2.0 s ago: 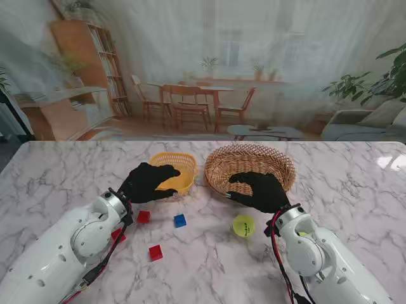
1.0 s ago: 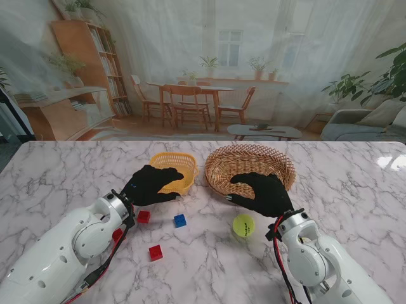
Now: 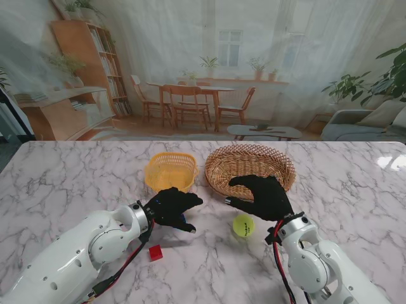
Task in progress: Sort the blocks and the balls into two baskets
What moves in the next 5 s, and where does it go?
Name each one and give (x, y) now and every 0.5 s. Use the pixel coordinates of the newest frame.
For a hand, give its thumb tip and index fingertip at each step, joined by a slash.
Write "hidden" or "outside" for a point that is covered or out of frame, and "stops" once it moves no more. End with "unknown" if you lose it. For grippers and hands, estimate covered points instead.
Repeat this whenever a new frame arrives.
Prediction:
blue block: (180, 221) (180, 221) (180, 221) (180, 221) (180, 221) (179, 218) (178, 212) (175, 179) (166, 166) (173, 175) (176, 184)
left black-gloved robot hand: (195, 231)/(202, 202) (187, 234)/(193, 209) (184, 232)/(190, 211) (182, 231)/(190, 212) (181, 227)/(190, 214) (180, 223)/(190, 212) (180, 217)/(190, 206) (176, 184)/(185, 174) (167, 170)/(175, 160) (173, 173)/(179, 158) (172, 175)/(179, 155)

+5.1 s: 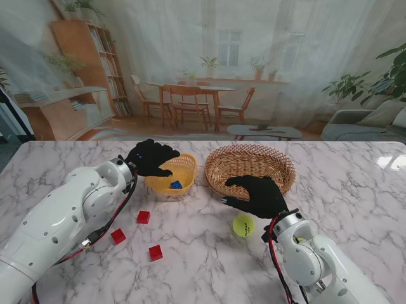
red block: (143, 217) (143, 217) (143, 217) (143, 217) (143, 217) (144, 217) (145, 214) (144, 210) (150, 192) (160, 170) (168, 171)
left black-gloved robot hand: (171, 175)/(179, 155) (156, 193)/(165, 172) (147, 210)/(157, 186) (140, 224)/(151, 198) (142, 226)/(150, 203) (143, 225)/(150, 206) (142, 221)/(152, 206) (141, 217)/(151, 202) (148, 199)/(158, 184) (159, 177)/(167, 162) (168, 177)/(175, 162)

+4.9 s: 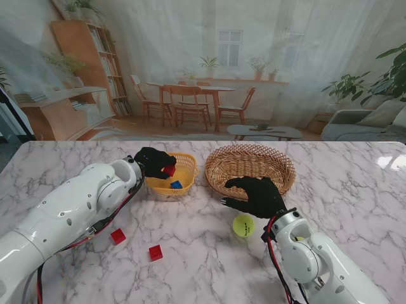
red block: (169, 170) (166, 178) (163, 184) hidden (162, 186) stops
red block: (155, 253) (155, 253) (155, 253) (155, 253) (155, 253) (155, 253) (155, 253) (155, 253) (156, 253) (159, 252) (157, 243)
left black-gloved robot hand: (168, 177)/(175, 162) (169, 177)/(176, 162) (165, 184)/(173, 165) (166, 205)/(177, 184) (168, 231)/(182, 209) (166, 250)/(183, 225) (154, 258)/(179, 231) (150, 257)/(172, 239) (151, 257)/(171, 244) (153, 255)/(170, 246) (152, 247)/(168, 238)

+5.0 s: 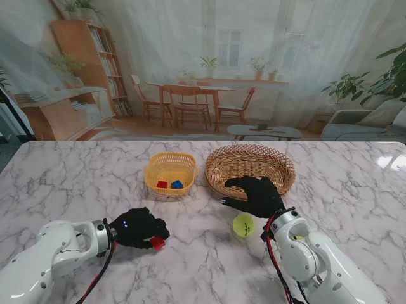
red block: (157, 243) (159, 194) (163, 179) (167, 173) (172, 175) (177, 176) stops
left black-gloved robot hand: (152, 246)/(167, 237) (154, 199)/(168, 188) (158, 183)/(171, 172) (161, 175)/(172, 162) (161, 172)/(171, 156) (154, 174)/(161, 158) (142, 183)/(149, 165) (127, 204)/(134, 184) (113, 223)/(121, 200) (120, 238)/(125, 212) (124, 246)/(127, 217)

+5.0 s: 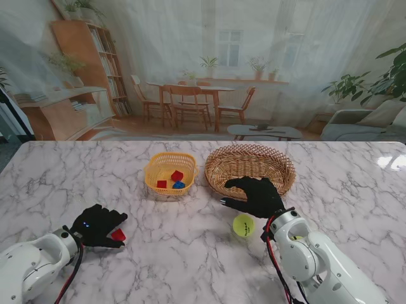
red block: (118, 236) (118, 236) (117, 235) (116, 233) (114, 226) (117, 202) (130, 177) (156, 166) (169, 179) stops
left black-gloved robot hand: (124, 246)/(127, 217) (123, 249)/(126, 220) (122, 245)/(127, 221) (121, 242)/(127, 222) (117, 235)/(126, 216) (121, 210)/(128, 192) (134, 185)/(141, 169) (160, 174)/(166, 158) (171, 173)/(175, 158) (171, 167)/(176, 148) (175, 167)/(178, 146)

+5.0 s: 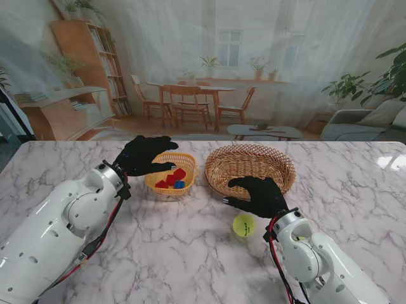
yellow tennis ball: (296, 229) (296, 229) (296, 229) (296, 229) (296, 229) (296, 229) (297, 228) (298, 227) (296, 213) (280, 194) (260, 176)
left black-gloved robot hand: (175, 167)/(178, 146) (183, 185)/(183, 167) (179, 189)/(180, 172) (177, 187)/(177, 171) (175, 187)/(175, 171) (173, 188)/(173, 172) stops
right black-gloved robot hand: (224, 201)/(228, 185) (225, 200)/(229, 184) (231, 198)/(236, 181) (260, 212)/(267, 193) (276, 225)/(285, 206) (283, 234)/(291, 212) (283, 235)/(290, 214) (284, 233)/(289, 214) (282, 220)/(286, 201) (267, 204)/(271, 184) (248, 187)/(250, 167)

